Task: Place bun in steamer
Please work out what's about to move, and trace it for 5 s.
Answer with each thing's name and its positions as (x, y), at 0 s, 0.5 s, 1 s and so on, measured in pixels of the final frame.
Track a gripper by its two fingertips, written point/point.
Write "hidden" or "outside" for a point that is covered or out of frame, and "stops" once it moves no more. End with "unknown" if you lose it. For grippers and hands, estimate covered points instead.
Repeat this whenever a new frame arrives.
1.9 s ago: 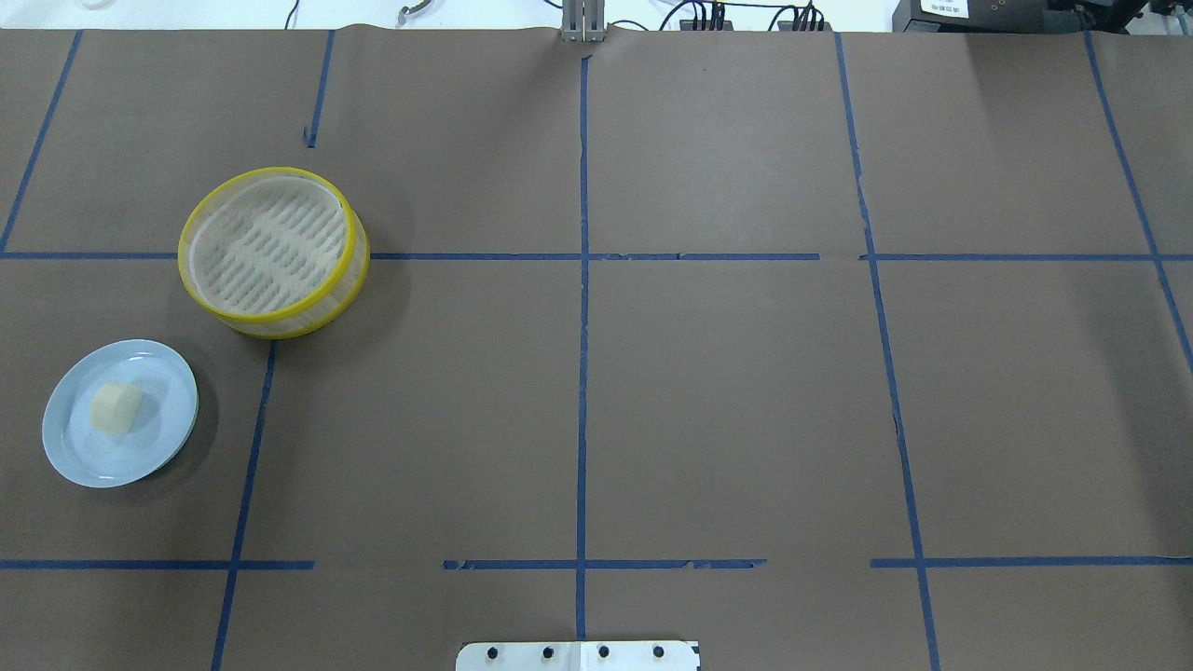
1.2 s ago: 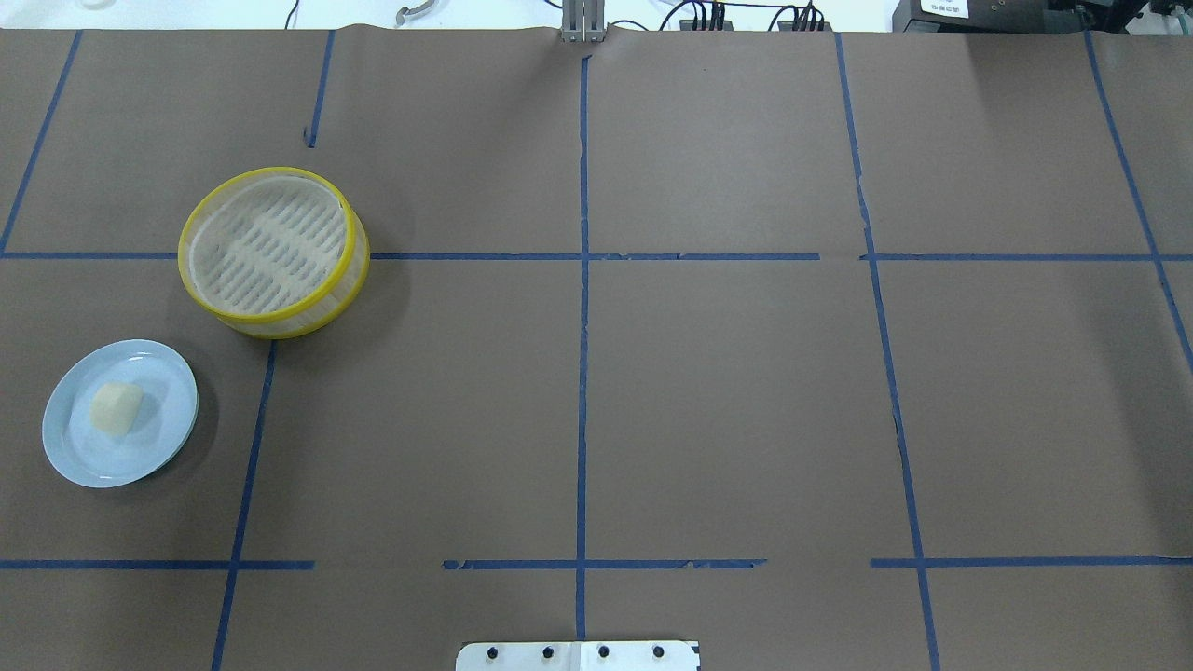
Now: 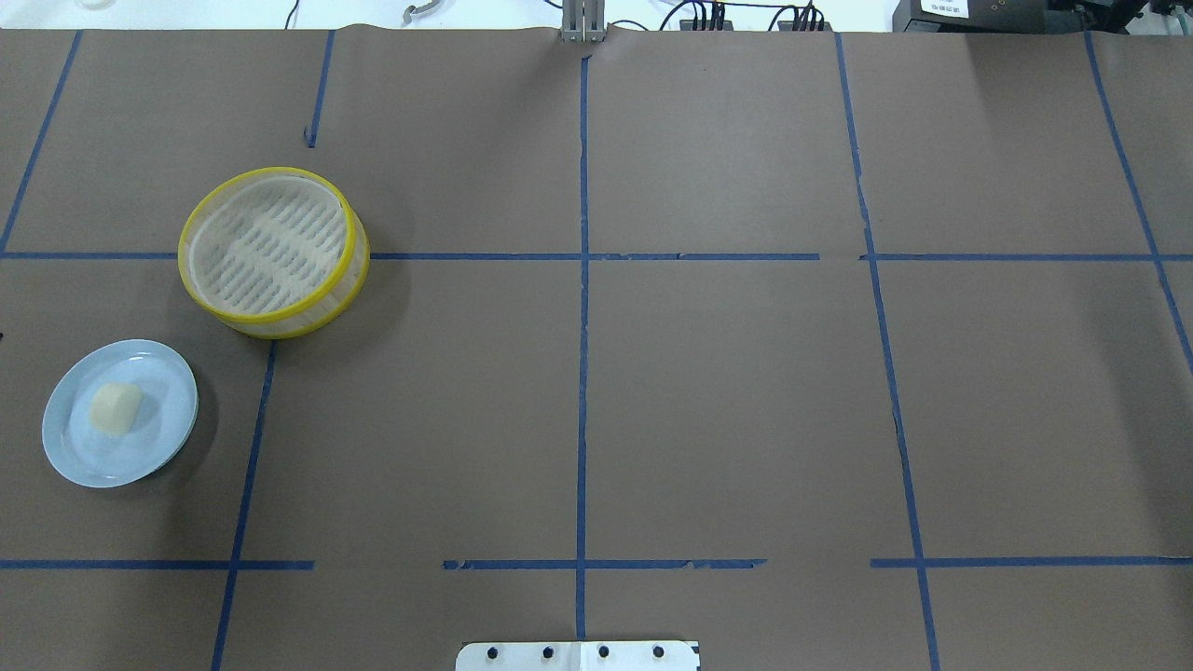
white bun: (116, 408) (116, 408) (116, 408) (116, 408) (116, 408) (119, 408) (126, 401) (135, 330) (177, 241) (212, 246) (248, 251)
robot's left gripper: outside (22, 366)/(82, 378) (75, 383)/(132, 388) (85, 397)/(139, 401) (101, 403)/(146, 407) (112, 408)/(146, 411) (132, 401)/(140, 402) (138, 332)/(149, 333) (194, 223)/(205, 224) (248, 216)/(260, 216) (274, 255)/(290, 256)

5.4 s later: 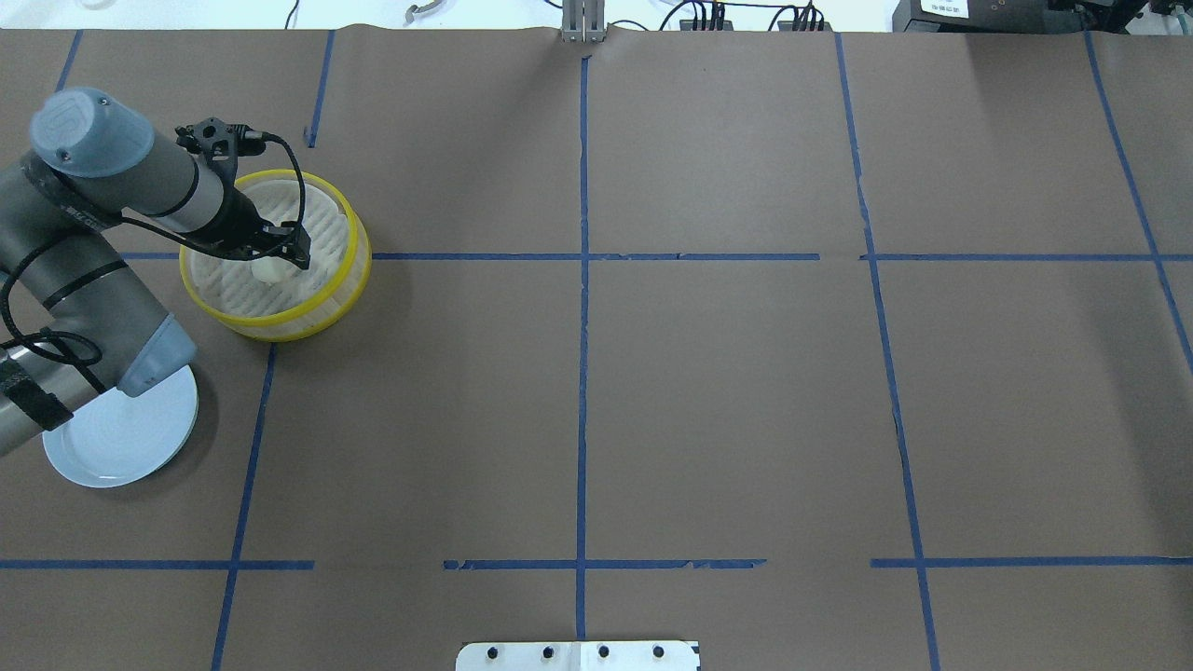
robot's left gripper: (269, 261)/(304, 262) (251, 241)/(314, 243) (223, 197)/(289, 199) (54, 176)/(121, 192) outside outside outside outside outside outside outside

